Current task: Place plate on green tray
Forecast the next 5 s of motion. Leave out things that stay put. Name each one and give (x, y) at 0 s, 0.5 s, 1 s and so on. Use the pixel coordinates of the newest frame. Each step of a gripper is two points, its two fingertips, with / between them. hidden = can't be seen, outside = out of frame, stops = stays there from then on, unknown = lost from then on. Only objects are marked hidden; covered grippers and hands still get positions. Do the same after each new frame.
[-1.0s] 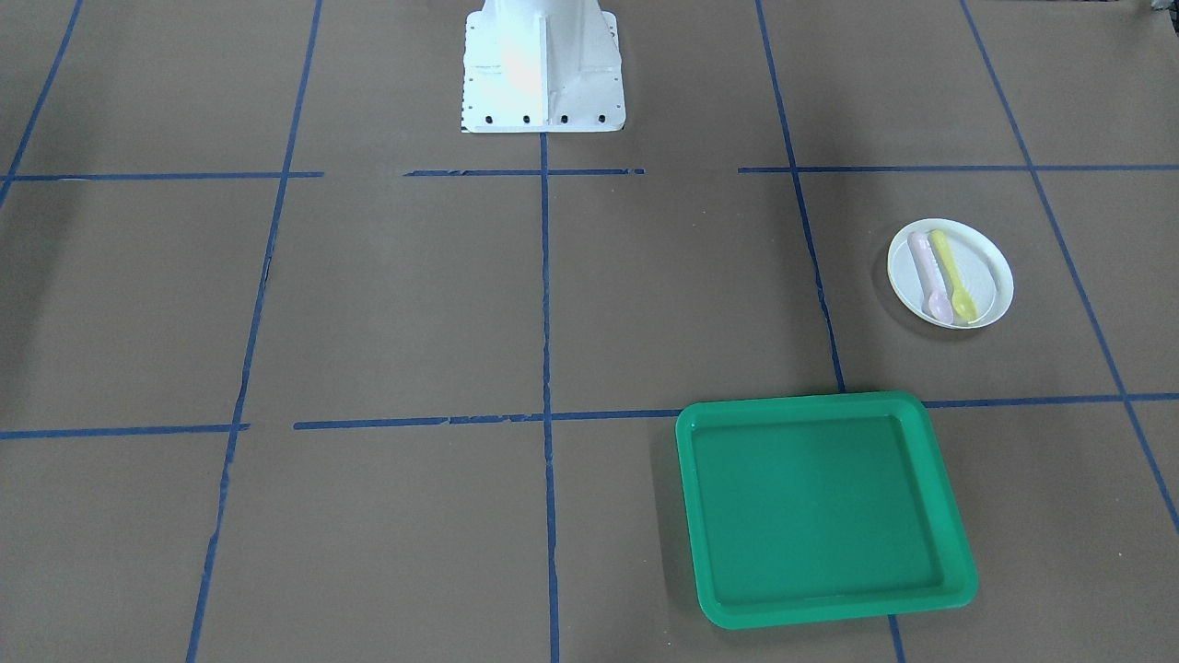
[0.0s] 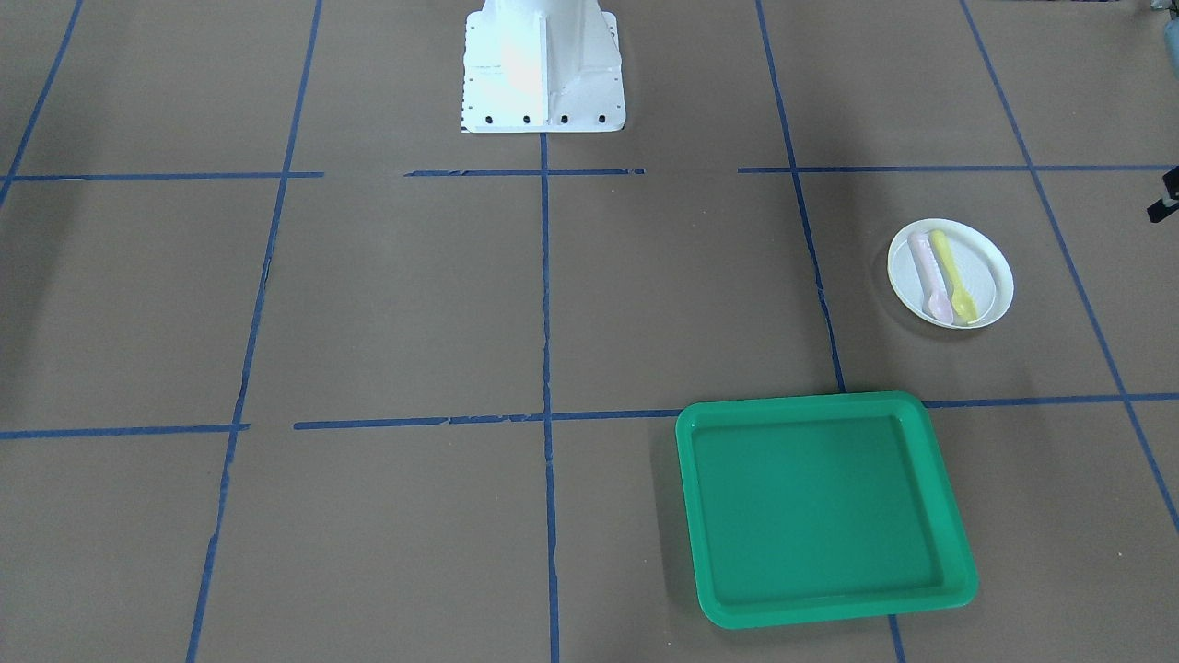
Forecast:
white round plate: (951, 274) (951, 274) (951, 274) (951, 274) (949, 289) (937, 284) (914, 326) (883, 402) (853, 479) (837, 505) (831, 508)
yellow plastic spoon: (956, 278) (956, 278) (956, 278) (956, 278) (954, 296) (944, 293) (923, 334) (893, 410) (863, 485) (846, 509) (838, 512)
pink plastic spoon: (930, 280) (930, 280) (930, 280) (930, 280) (936, 304) (920, 297) (896, 338) (864, 414) (832, 490) (816, 516) (809, 519)
black robot gripper: (1151, 219)/(1177, 225) (1068, 254)/(1110, 259) (1006, 280)/(1053, 285) (999, 288)/(1023, 292) (1002, 287)/(1006, 291) (996, 286)/(999, 291) (978, 330)/(981, 336) (951, 408)/(954, 415) (925, 486)/(927, 493) (908, 511)/(926, 520) (899, 514)/(932, 525)

